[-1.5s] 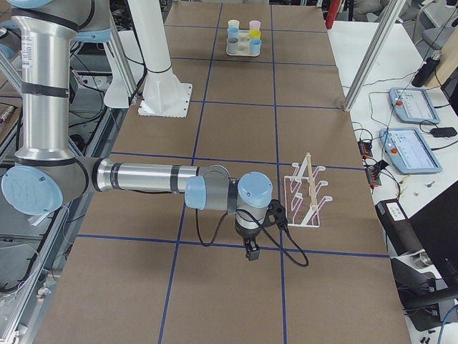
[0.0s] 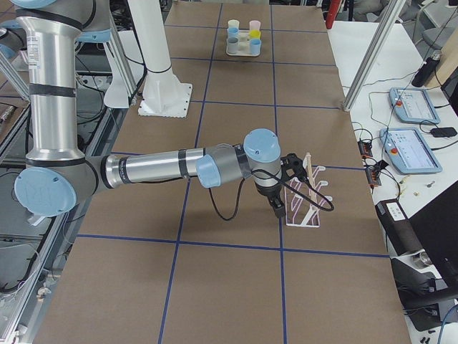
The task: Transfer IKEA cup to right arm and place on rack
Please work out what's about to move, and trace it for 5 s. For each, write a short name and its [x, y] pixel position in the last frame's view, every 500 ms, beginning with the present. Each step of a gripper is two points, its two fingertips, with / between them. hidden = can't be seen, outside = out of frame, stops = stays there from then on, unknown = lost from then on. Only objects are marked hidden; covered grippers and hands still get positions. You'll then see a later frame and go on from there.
pink cup: [255, 27] [255, 27] [255, 27] [255, 27] [255, 27] [255, 27] [255, 27] [257, 23] [263, 14] [264, 5] [258, 8]
robot's left gripper: outside outside outside [263, 8]/[257, 14] [261, 14]/[255, 21] [260, 17]/[255, 23] [258, 23]/[256, 25] [258, 24]/[258, 25] [265, 12]/[265, 12] outside outside
robot's right gripper: [267, 191]/[278, 213] [268, 172]/[280, 193] [260, 144]/[272, 161] [252, 133]/[262, 150] [251, 132]/[261, 149] [250, 133]/[261, 149] [250, 133]/[260, 149] [252, 130]/[262, 146] [257, 116]/[270, 130] [260, 106]/[274, 117] [248, 92]/[262, 101]

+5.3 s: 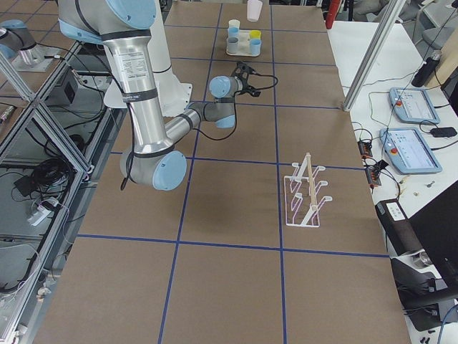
pink cup: [254, 10] [250, 27] [245, 39] [239, 42] [232, 45] [229, 49] [229, 52] [228, 56] stops
robot's left gripper: [253, 9]/[254, 9] [248, 28]/[249, 28] [244, 41]/[244, 41] [236, 40]/[236, 40] [232, 44]/[232, 44] [228, 52]/[228, 52] [227, 56]/[227, 56] [228, 58]/[228, 57] [228, 58]/[228, 58] [228, 58]/[228, 58] [228, 58]/[229, 55]
robot's right gripper: [244, 82]/[258, 91] [237, 76]/[252, 82] [228, 67]/[244, 72] [222, 66]/[238, 70] [220, 63]/[237, 68] [220, 62]/[237, 66] [220, 61]/[236, 66] stops

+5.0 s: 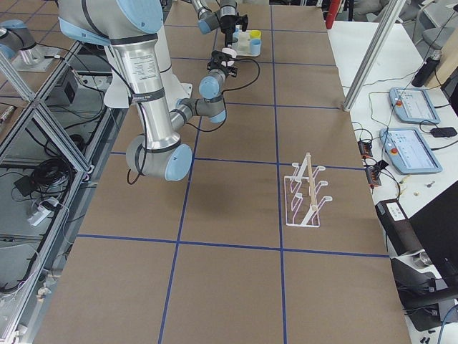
pink cup: [228, 58] [239, 65] [265, 81] [289, 102] [309, 127] [330, 151] [338, 167] [334, 172] [329, 178] [326, 180] [324, 182]
robot's left gripper: [228, 58]/[229, 55] [240, 49]/[240, 43] [248, 34]/[246, 32] [256, 11]/[251, 14] outside/[251, 3] stops
robot's right gripper: [221, 62]/[233, 65] [229, 69]/[241, 73] [254, 84]/[267, 88] [286, 105]/[300, 105] [320, 134]/[336, 125] [340, 161]/[353, 148] [335, 174]/[346, 161] [330, 179]/[341, 167] [326, 184]/[337, 172] [323, 187]/[333, 175] [322, 187]/[333, 174]

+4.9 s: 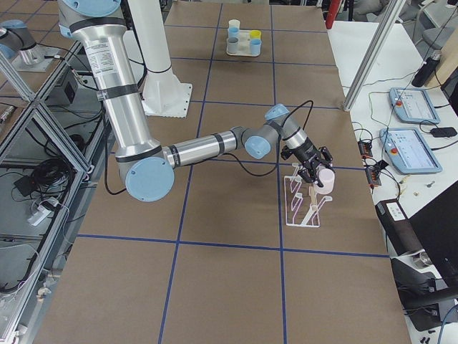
yellow cup: [255, 36] [255, 36] [255, 36] [255, 36] [255, 36] [255, 36] [255, 36] [255, 36] [255, 34] [257, 29] [259, 23]
robot's left gripper: outside/[250, 3] outside/[250, 3] outside/[251, 4] outside/[255, 5] [261, 5]/[258, 11] [260, 19]/[257, 25] [258, 26]/[256, 31] [257, 31]/[256, 33] [256, 32]/[256, 33] [257, 32]/[257, 32] [261, 18]/[261, 18]
robot's right gripper: [322, 187]/[332, 175] [320, 185]/[334, 169] [317, 159]/[333, 143] [291, 127]/[311, 122] [267, 106]/[284, 109] [257, 98]/[273, 103] [256, 98]/[272, 103] [255, 98]/[271, 103] [255, 98]/[271, 102] [254, 96]/[270, 101] [245, 89]/[261, 93]

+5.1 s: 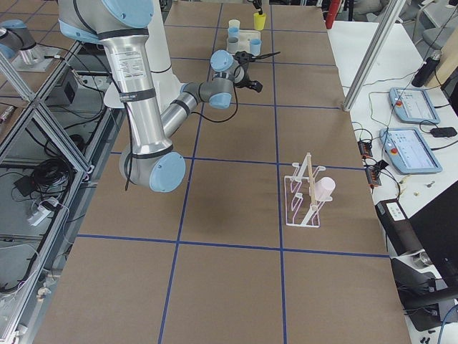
yellow cup: [259, 21] [252, 29] [245, 36] [238, 45] [233, 54] [229, 59] [228, 61] [227, 62] [231, 66] [241, 72] [258, 83]
robot's left gripper: [261, 15]/[261, 15] [257, 8]/[257, 8] [248, 25]/[248, 25] [237, 44]/[237, 44] [234, 54]/[234, 53] [231, 57]/[231, 57] [228, 60]/[228, 60] [227, 61]/[227, 61] [227, 61]/[227, 59] [233, 57]/[234, 54] [242, 42]/[241, 45]
robot's right gripper: [242, 86]/[258, 90] [232, 83]/[248, 86] [225, 77]/[241, 80] [221, 71]/[237, 74] [219, 70]/[235, 73] [219, 69]/[234, 72] [219, 68]/[235, 71] [219, 67]/[234, 70] [220, 68]/[232, 70] [228, 74]/[240, 77] [253, 88]/[264, 89]

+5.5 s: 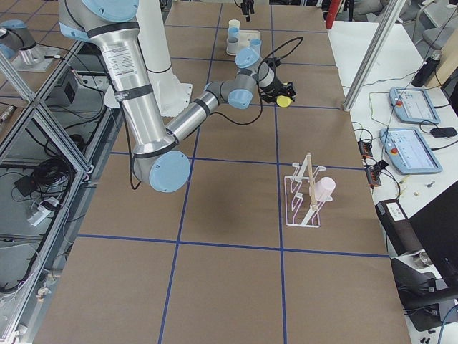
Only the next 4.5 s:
yellow cup: [283, 99] [302, 121] [321, 143] [329, 156] [327, 160] [326, 164] [324, 168] [322, 172] stops
robot's left gripper: [252, 15]/[248, 22] outside/[249, 5] stops
robot's right gripper: [280, 104]/[293, 100] [304, 126]/[317, 115] [325, 149]/[336, 136] [332, 170]/[342, 158] [329, 173]/[340, 160] [325, 173]/[336, 161] [323, 175]/[333, 163] [321, 174]/[331, 160] [319, 172]/[332, 155] [315, 150]/[329, 132]

